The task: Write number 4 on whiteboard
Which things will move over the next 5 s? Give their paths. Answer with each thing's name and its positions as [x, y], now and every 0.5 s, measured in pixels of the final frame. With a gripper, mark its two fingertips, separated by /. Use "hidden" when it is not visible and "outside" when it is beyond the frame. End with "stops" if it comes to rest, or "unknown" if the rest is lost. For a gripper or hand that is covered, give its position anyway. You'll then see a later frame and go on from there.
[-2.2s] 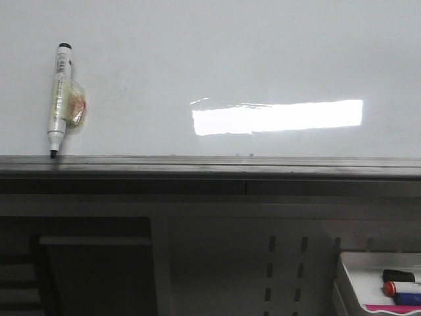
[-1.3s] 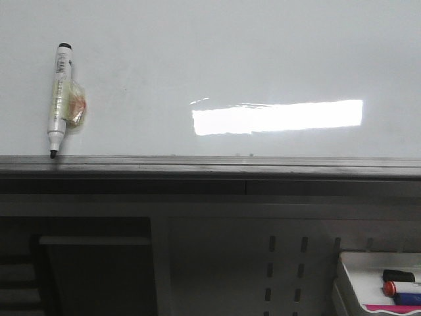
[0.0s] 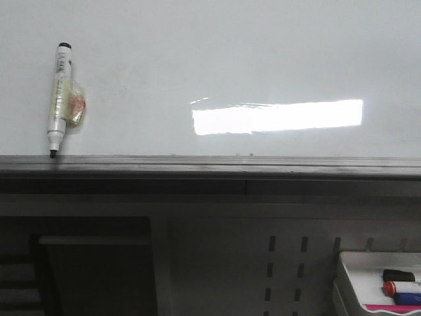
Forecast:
white marker with taped red magnet: [62, 100] [62, 100] [62, 100] [62, 100] [71, 95] [114, 69] [160, 54] [181, 50] [186, 45] [192, 27] [195, 26]
robot's left gripper: outside outside outside [36, 104]/[74, 104] [53, 142]/[66, 141] [90, 137]/[97, 140] [126, 83]/[129, 93] [132, 98]/[134, 110] [132, 97]/[134, 111] [36, 33]/[63, 62] outside
robot's right gripper: outside outside outside outside outside outside outside outside [233, 31]/[241, 31] outside [226, 6]/[234, 6]

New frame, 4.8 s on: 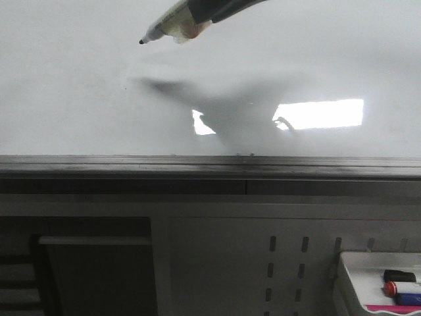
white marker with taped red magnet: [194, 11] [196, 49] [213, 20] [206, 17] [181, 43] [159, 66] [148, 71] [139, 70] [105, 80] [71, 90] [71, 90]
robot's left gripper: outside outside outside outside outside [89, 79]/[105, 124] [104, 115]/[107, 126] [99, 106]/[103, 114] [51, 117]/[59, 114] [57, 122]/[86, 113] outside
robot's right gripper: outside [231, 47]/[238, 46] [283, 26]/[291, 25] outside [263, 76]/[269, 76] [196, 49]/[202, 48] [194, 53]/[201, 51] [174, 25]/[196, 21] outside outside outside

